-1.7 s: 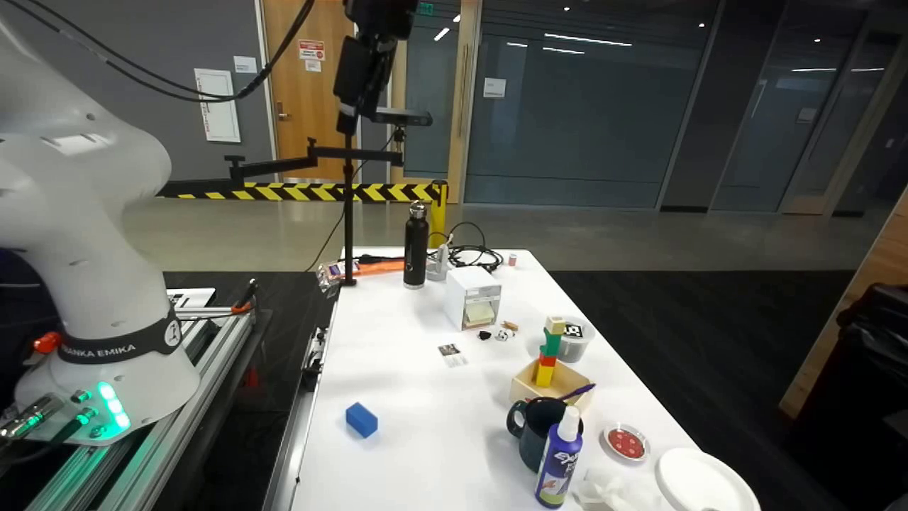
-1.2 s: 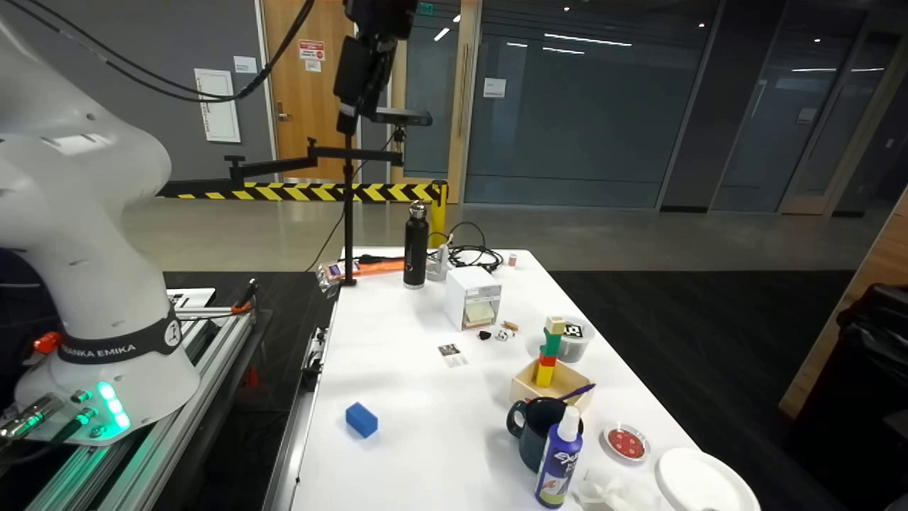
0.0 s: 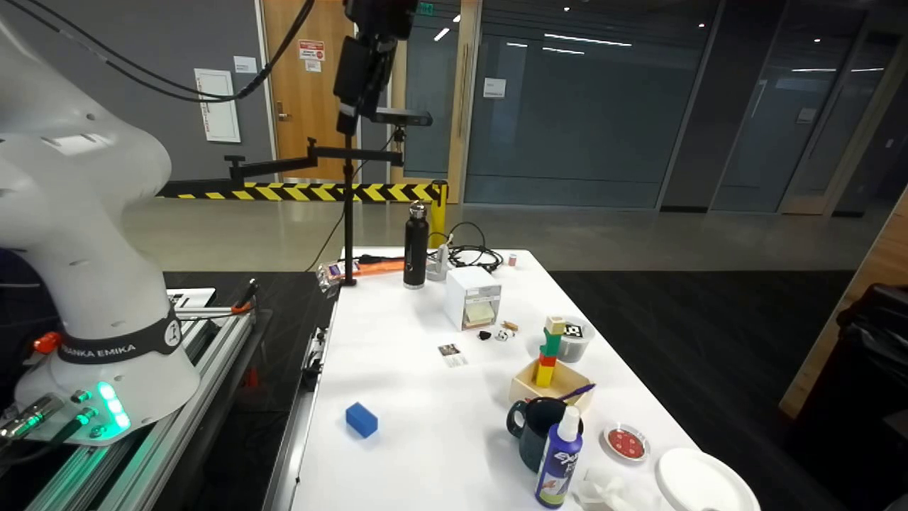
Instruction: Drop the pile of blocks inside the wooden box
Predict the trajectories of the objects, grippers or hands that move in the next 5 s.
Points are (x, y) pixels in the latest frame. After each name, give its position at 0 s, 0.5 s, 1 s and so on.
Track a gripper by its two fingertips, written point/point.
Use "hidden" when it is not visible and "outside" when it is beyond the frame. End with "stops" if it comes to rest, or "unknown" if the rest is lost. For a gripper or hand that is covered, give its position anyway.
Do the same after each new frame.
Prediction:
gripper: (346, 133)/(367, 119) (346, 133)/(367, 119) (356, 136)/(375, 121) (410, 151)/(419, 130) (435, 167)/(426, 140) (449, 177)/(433, 150) (452, 179)/(439, 153) (455, 192)/(448, 167) (448, 232)/(431, 203) (439, 253)/(417, 223) (438, 254)/(420, 224)

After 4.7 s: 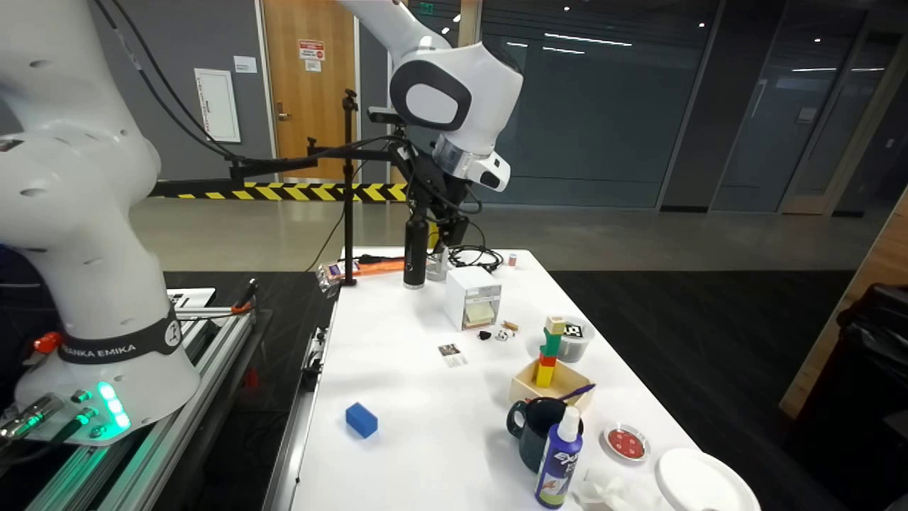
gripper: (437, 253)/(417, 223) (439, 254)/(421, 224) (451, 263)/(435, 234) (477, 269)/(460, 241) (491, 272)/(472, 245) (497, 283)/(478, 256) (506, 290)/(488, 263) (506, 290)/(489, 263) (514, 297)/(497, 269) (516, 305)/(499, 278) (513, 314)/(496, 287)

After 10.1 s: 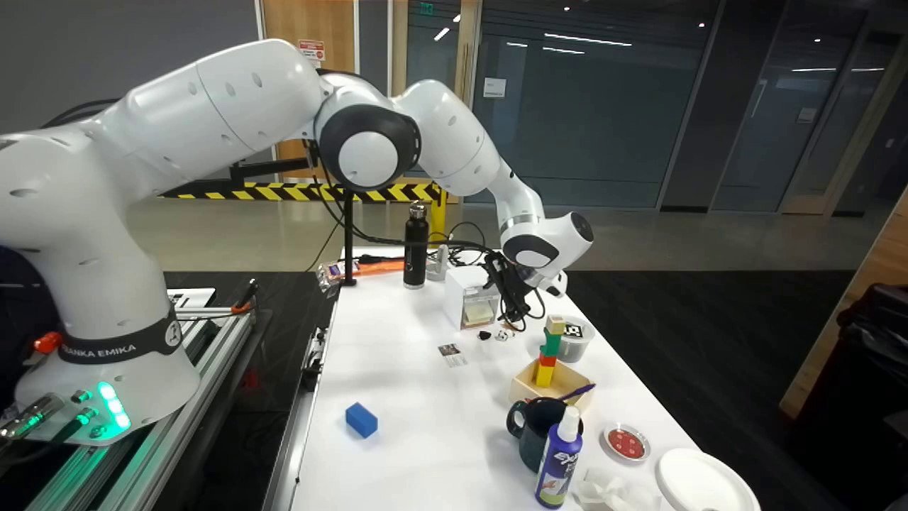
plain wooden block: (555, 325) (555, 325) (555, 325) (555, 325) (555, 325) (556, 326) (555, 325) (555, 326) (552, 348) (545, 381) (543, 387)
green block: (552, 338) (552, 338) (552, 338) (552, 338) (552, 338) (552, 338) (552, 338) (552, 338) (562, 362) (576, 395) (579, 402)
green block: (549, 349) (549, 349) (549, 349) (549, 349) (549, 349) (549, 349) (549, 349) (549, 349) (556, 365) (567, 388) (569, 393)
gripper: (500, 320)/(486, 291) (495, 318)/(486, 296) (489, 315)/(487, 308) (486, 320)/(486, 320) (485, 327)/(485, 327) (480, 334)/(480, 334) (477, 337)/(477, 337) (480, 338)/(479, 329) (490, 351)/(486, 324) (542, 353)/(535, 319) (571, 290)/(556, 265)

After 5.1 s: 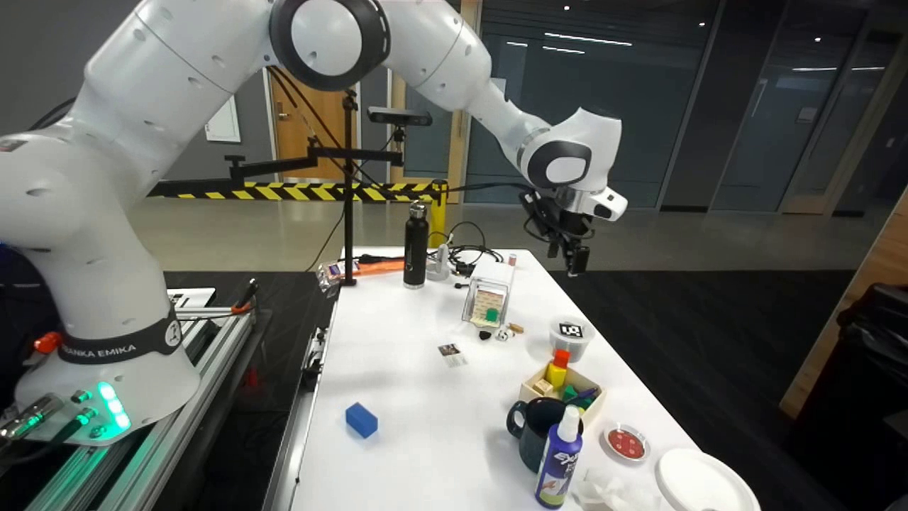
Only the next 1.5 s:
gripper: (568, 284)/(554, 260) (535, 268)/(523, 255) (550, 275)/(544, 262) (562, 281)/(556, 266)

